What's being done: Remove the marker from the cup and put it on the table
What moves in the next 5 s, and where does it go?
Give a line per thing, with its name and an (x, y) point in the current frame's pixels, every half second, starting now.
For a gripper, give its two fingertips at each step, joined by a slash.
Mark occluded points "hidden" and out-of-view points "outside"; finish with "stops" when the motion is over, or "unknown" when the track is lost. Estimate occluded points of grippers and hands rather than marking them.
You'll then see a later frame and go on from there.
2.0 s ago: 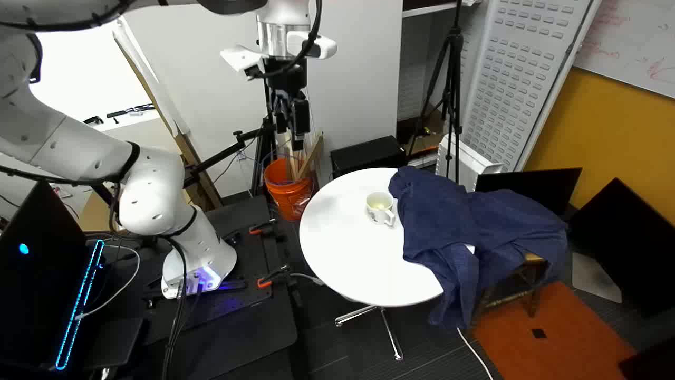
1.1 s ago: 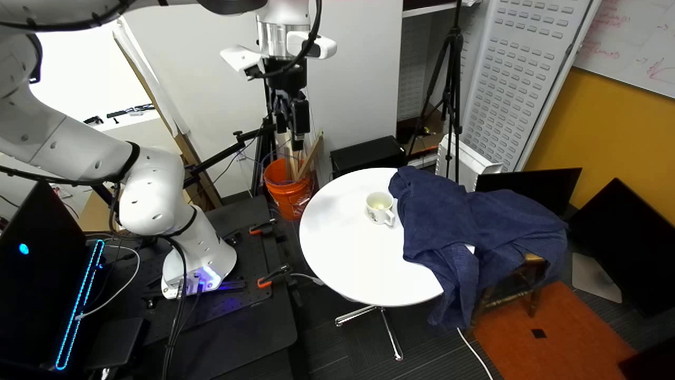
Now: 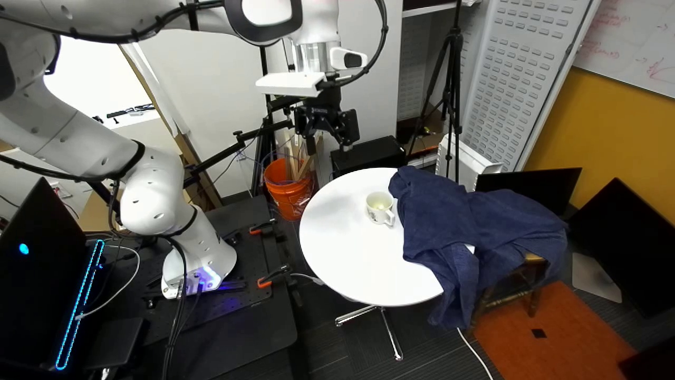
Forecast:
gripper: (345, 161)/(314, 154) (361, 160)/(326, 160) (363, 161)/(328, 163) (367, 158)/(332, 161) (378, 152)/(346, 158) (382, 159)/(351, 165) (384, 168)/(355, 173) (391, 175)/(363, 179) (392, 185)/(369, 187) (395, 185)/(371, 188) (391, 191)/(369, 193)

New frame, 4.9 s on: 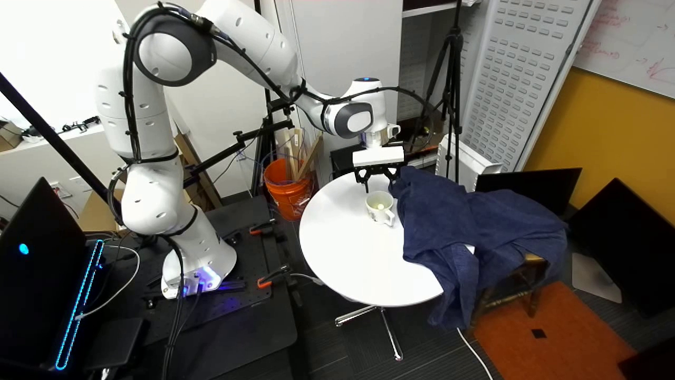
yellow marker: (380, 207) (380, 207) (380, 207) (380, 207) (380, 207) (381, 206) (382, 203) (383, 196) (382, 193) (379, 204) (377, 216)
gripper: (391, 189)/(369, 191) (390, 195)/(369, 196) (391, 198)/(370, 200) (392, 203)/(373, 204) (388, 206)/(377, 206) (386, 206)/(380, 207) (387, 202)/(382, 203) (387, 192)/(381, 193) (385, 188)/(378, 188) (379, 198)/(373, 198) (372, 215)/(366, 213)

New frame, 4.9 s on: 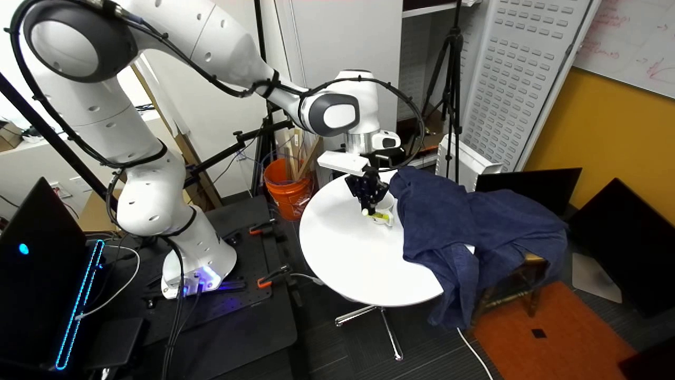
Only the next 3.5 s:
yellow marker: (377, 215) (378, 223) (388, 230) (389, 237) (380, 242) (371, 248) (367, 252) (366, 245)
gripper: (373, 213)/(367, 211) (370, 221)/(366, 218) (376, 226)/(374, 223) (379, 235)/(377, 232) (368, 238)/(367, 234) (360, 243)/(359, 240) (359, 247)/(357, 235) (359, 246)/(357, 231)

